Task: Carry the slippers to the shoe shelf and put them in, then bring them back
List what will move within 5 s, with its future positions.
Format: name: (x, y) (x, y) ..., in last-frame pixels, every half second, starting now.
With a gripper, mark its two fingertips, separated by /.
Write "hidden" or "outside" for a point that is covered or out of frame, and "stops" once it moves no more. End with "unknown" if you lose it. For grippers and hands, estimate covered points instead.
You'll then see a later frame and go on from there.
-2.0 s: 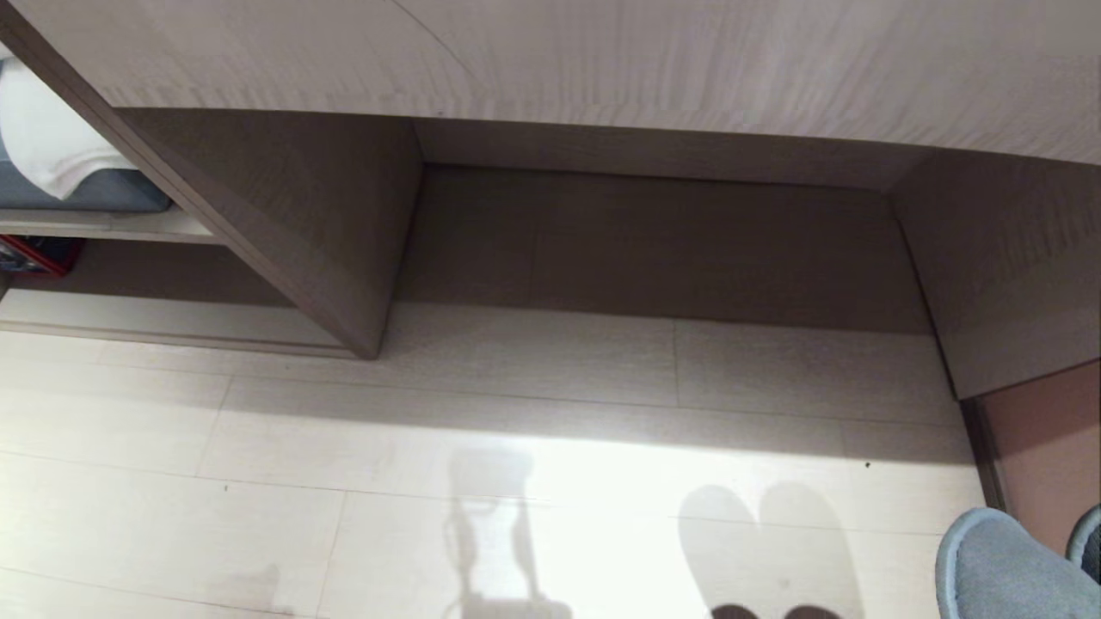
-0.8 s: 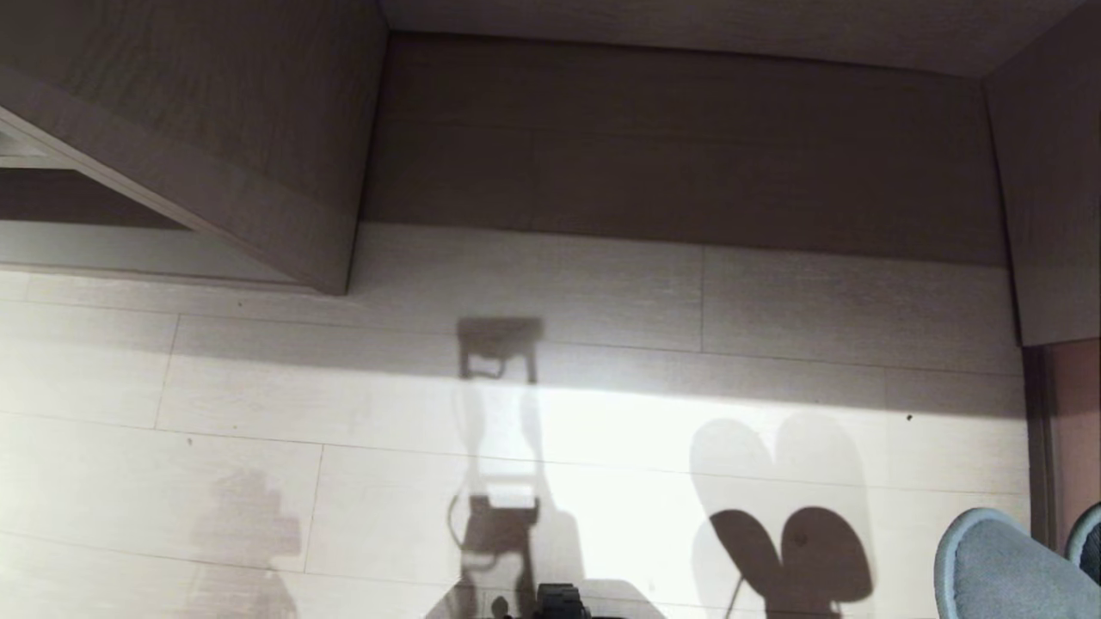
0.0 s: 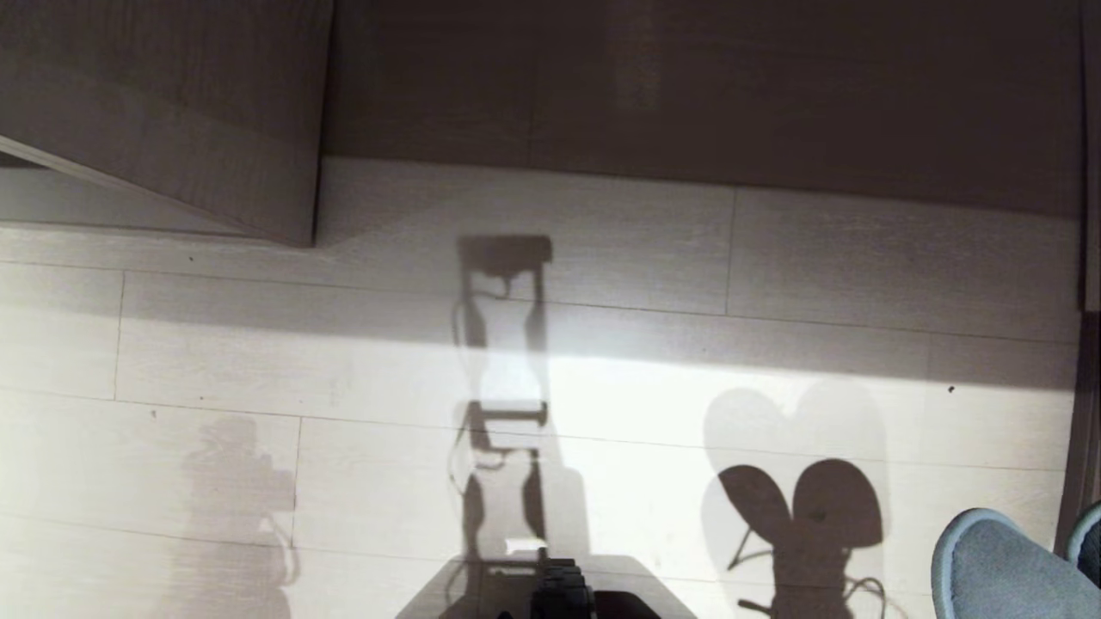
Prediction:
grey slipper: (1032, 600) (1031, 600) (1030, 600) (1040, 597) (1036, 484) (950, 309) (875, 243) (834, 246) (816, 237) (802, 257) (783, 280)
grey slipper: (1094, 559) (1094, 559) (1094, 559) (1097, 556) (1098, 408) (1055, 288) (989, 251) (940, 263) (929, 283) (926, 313) (915, 332)
robot's right gripper: outside outside outside outside outside (984, 228)/(989, 228) (911, 211)/(915, 211) (881, 228)/(884, 229) (843, 247)/(891, 256) (824, 279)/(888, 289) (811, 284)/(881, 290)

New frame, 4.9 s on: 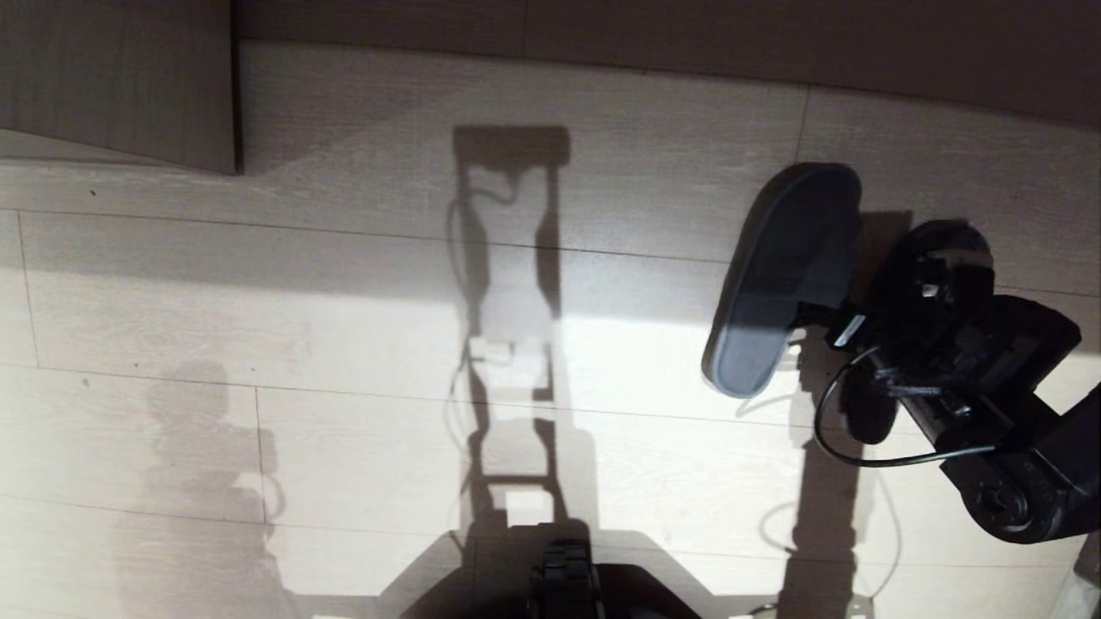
grey slipper: (783, 277) (784, 304) (791, 333) (796, 340) (795, 340) (794, 339) (793, 339) (793, 339) (800, 343) (792, 341) (788, 343)
grey slipper: (913, 330) (927, 345) (926, 352) (912, 323) (912, 322) (912, 321) (912, 320) (912, 320) (910, 318) (878, 307) (858, 296)
robot's right gripper: (811, 285)/(880, 292) (816, 296)/(895, 302) (823, 325)/(909, 328) (829, 346)/(920, 346) (843, 381)/(938, 376) (864, 347)/(959, 349) (964, 311)/(1020, 315) (1010, 331)/(1013, 331) (972, 320)/(975, 320) (900, 280)/(903, 280) (852, 252)/(854, 252)

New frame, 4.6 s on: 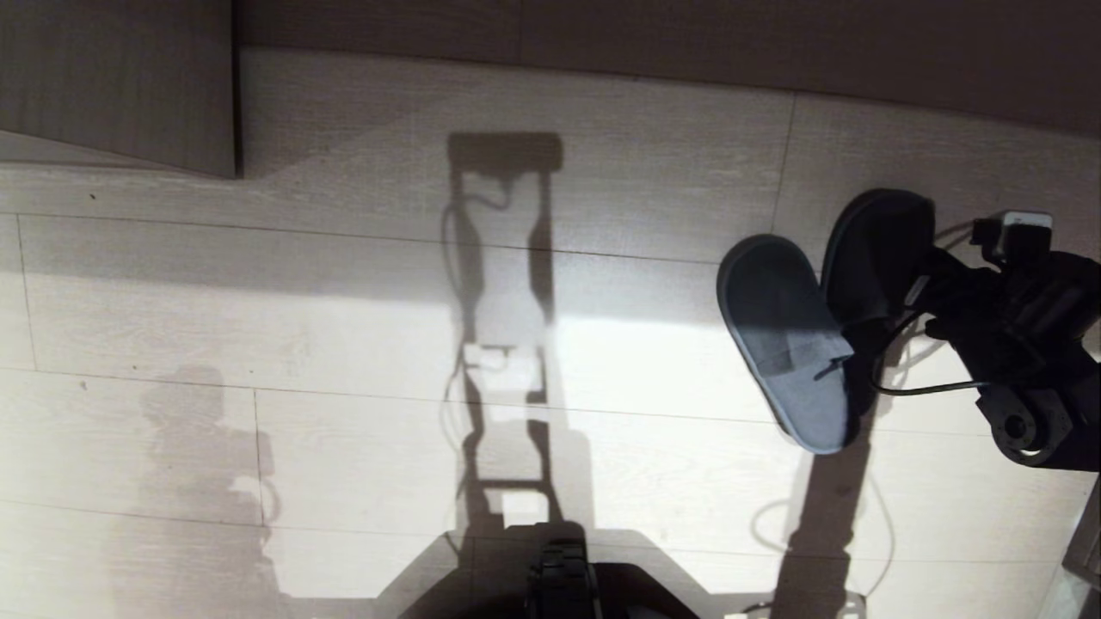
grey slipper: (790, 340) (788, 344) (786, 347) (786, 347) (786, 347) (786, 347) (783, 343) (769, 325) (803, 300) (820, 294) (819, 291)
grey slipper: (870, 304) (855, 294) (840, 284) (841, 284) (841, 284) (841, 284) (841, 284) (840, 281) (868, 251) (883, 237) (886, 236)
robot's right gripper: (884, 271)/(887, 272) (859, 248)/(861, 248) (927, 208)/(930, 208) (980, 212)/(983, 212) (913, 397)/(916, 396) (830, 409)/(832, 409) (808, 357)/(810, 357) (795, 317)/(797, 317) (836, 279)/(839, 279) (860, 275)/(862, 276) (872, 295)/(875, 295)

